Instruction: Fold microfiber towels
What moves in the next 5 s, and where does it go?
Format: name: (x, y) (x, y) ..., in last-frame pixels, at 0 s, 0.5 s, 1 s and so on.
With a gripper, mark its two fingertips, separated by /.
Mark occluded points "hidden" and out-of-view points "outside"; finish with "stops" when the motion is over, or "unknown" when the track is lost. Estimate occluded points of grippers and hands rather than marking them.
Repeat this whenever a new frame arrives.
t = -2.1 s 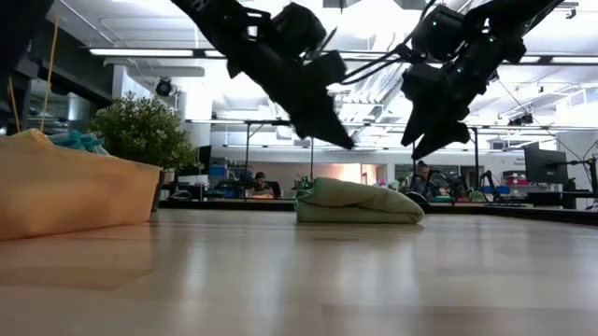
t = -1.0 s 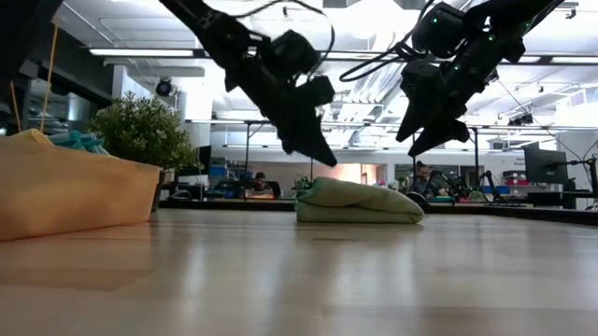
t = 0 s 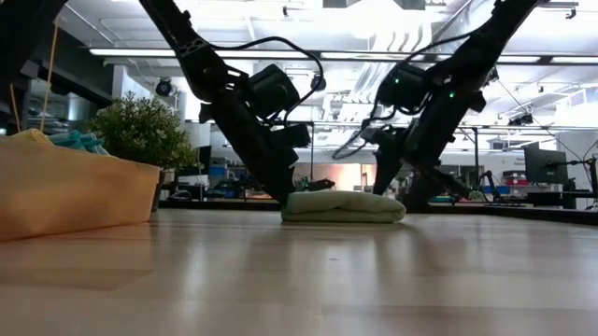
folded green towel: (343, 207) (348, 203) (356, 188) (334, 116) (292, 49) hidden hidden (45, 124) (49, 128) stops
robot's left gripper: (297, 218)/(297, 218) (297, 218)/(297, 218) (287, 139)/(287, 139) outside outside outside outside outside outside outside outside
robot's right gripper: (374, 198)/(397, 212) (364, 204)/(386, 218) (378, 178)/(379, 178) (358, 69)/(358, 69) outside outside outside (88, 112)/(89, 112) (100, 107)/(117, 126) (204, 118)/(212, 131) (321, 143)/(325, 156)

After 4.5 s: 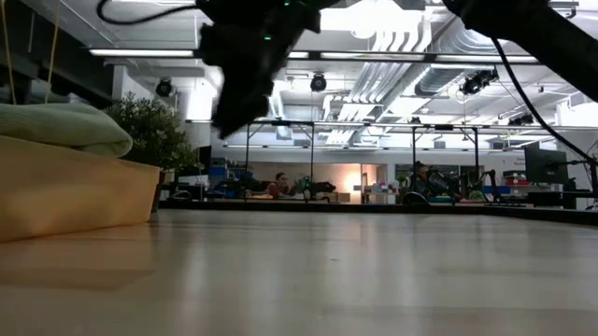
robot's left gripper: outside outside outside outside outside outside (146, 24)/(146, 24) (145, 65)/(145, 65) (148, 83)/(148, 83) stops
robot's right gripper: (204, 118)/(212, 131) (321, 143)/(325, 156) (378, 3)/(380, 34) outside outside outside outside outside outside (474, 0)/(473, 4) (462, 52)/(462, 52)

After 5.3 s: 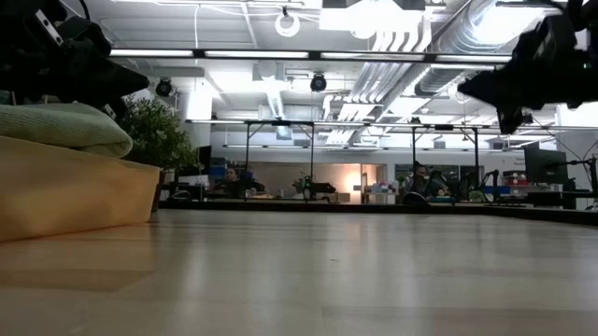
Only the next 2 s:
robot's right gripper: (456, 84)/(456, 84) (459, 101)/(459, 101) stops

